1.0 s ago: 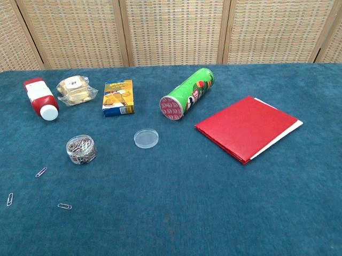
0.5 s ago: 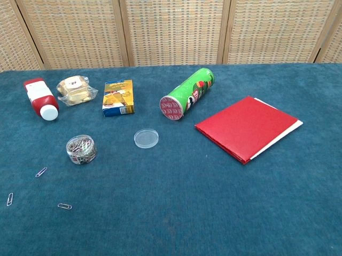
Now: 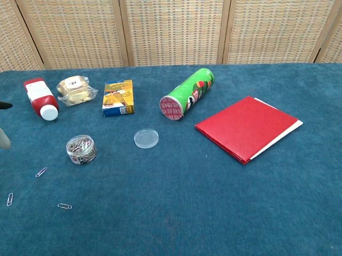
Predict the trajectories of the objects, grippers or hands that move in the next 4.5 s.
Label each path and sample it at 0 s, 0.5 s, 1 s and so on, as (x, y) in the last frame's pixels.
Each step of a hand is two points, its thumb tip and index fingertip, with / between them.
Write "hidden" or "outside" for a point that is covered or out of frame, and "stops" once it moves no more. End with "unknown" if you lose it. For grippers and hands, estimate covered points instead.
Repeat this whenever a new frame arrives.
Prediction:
silver paper clip: (65, 206) (65, 206) (65, 206) (65, 206) (60, 211) (57, 210) (56, 141) (66, 133) (76, 146) (78, 149)
five-fingered robot hand: (0, 173)/(7, 147) (44, 208)/(63, 182) (59, 207)/(75, 191) (56, 214)/(68, 201) (57, 214)/(64, 207) (57, 211)/(58, 209) (57, 142)/(56, 140) (64, 134)/(68, 124) (68, 148)/(90, 98) outside

